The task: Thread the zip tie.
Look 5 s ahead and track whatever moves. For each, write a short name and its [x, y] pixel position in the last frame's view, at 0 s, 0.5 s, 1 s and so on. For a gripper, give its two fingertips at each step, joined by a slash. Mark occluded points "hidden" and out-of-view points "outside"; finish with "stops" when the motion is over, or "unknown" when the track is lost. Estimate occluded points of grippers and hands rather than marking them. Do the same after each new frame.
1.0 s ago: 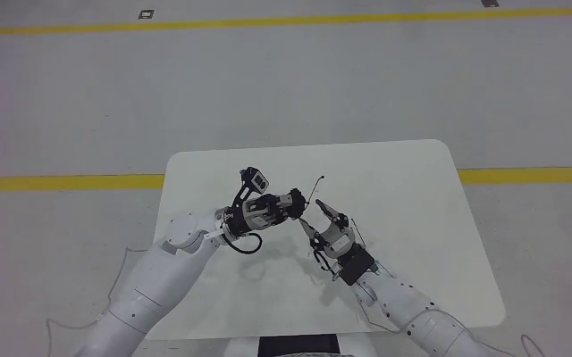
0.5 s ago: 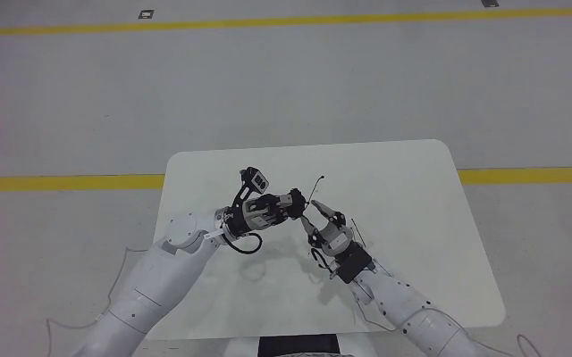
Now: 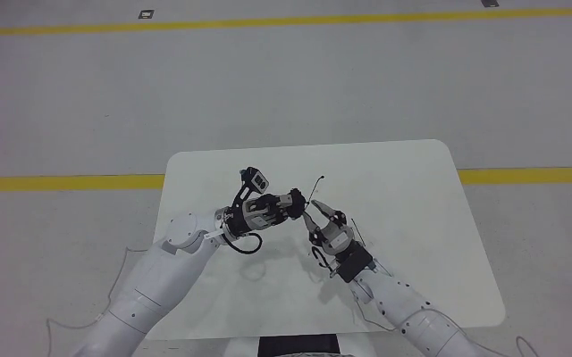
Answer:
black zip tie: [312, 194] [311, 195] [310, 196] [310, 196] [311, 198] [312, 200] [309, 202] [308, 205] [312, 207] stops
right gripper: [303, 212]/[311, 201] [304, 210]/[310, 201] [305, 208]/[309, 202] [306, 205]/[309, 202] [307, 204]/[308, 202] [307, 204]/[308, 202] [305, 206]/[306, 204] [304, 208]/[306, 205] [309, 206]/[316, 200] [364, 206]/[398, 192] [391, 200]/[421, 190]

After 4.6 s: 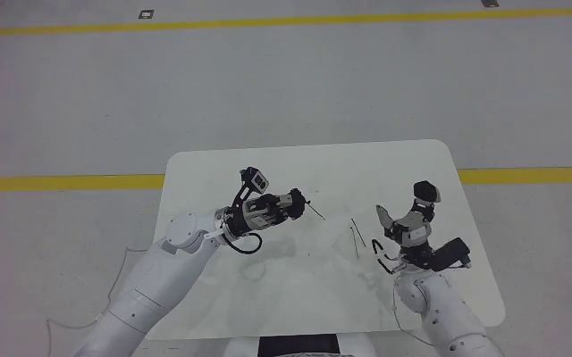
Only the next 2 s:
black zip tie: [314, 209] [314, 211] [315, 213] [311, 216] [303, 220]
left gripper: [303, 201]/[303, 204] [303, 202]/[303, 205] [304, 203]/[304, 207] [296, 204]/[296, 208] [284, 206]/[284, 210]
right gripper: [377, 206]/[418, 191] [395, 199]/[422, 190] [413, 191]/[426, 189] [420, 188]/[427, 188] [420, 188]/[427, 188]

